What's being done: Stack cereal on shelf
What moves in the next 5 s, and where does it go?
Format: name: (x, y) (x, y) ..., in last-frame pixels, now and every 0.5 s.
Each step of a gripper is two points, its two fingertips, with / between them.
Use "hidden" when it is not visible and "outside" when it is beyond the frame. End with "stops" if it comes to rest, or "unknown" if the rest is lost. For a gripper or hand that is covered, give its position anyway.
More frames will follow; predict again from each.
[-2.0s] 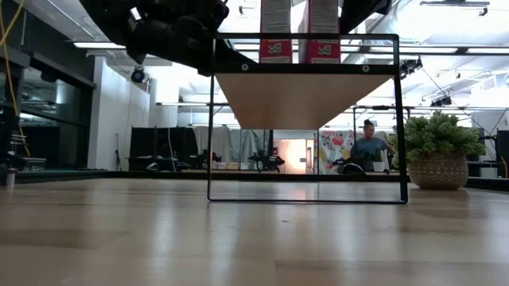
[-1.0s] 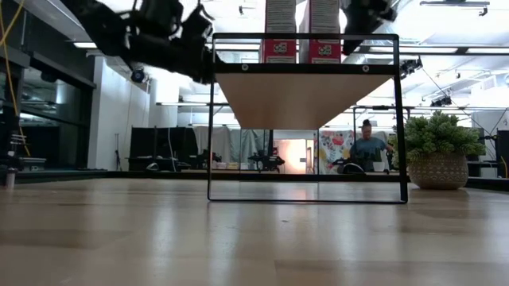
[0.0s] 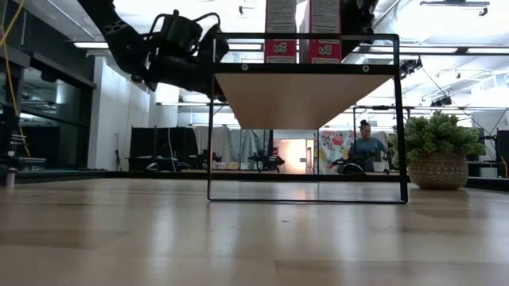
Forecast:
robot's left gripper: (259, 90)/(259, 90) (263, 97)/(263, 97) (231, 75)/(231, 75) (176, 26)/(176, 26) (128, 41)/(128, 41) (118, 53)/(118, 53) (118, 57)/(117, 57) stops
robot's right gripper: (333, 66)/(333, 66) (335, 66)/(335, 66) (344, 67)/(344, 67) (341, 36)/(341, 36) (344, 28)/(344, 28) (348, 20)/(348, 20) (394, 31)/(394, 31) (387, 46)/(387, 46) (383, 71)/(383, 71) (393, 74)/(393, 74) (397, 75)/(396, 75)

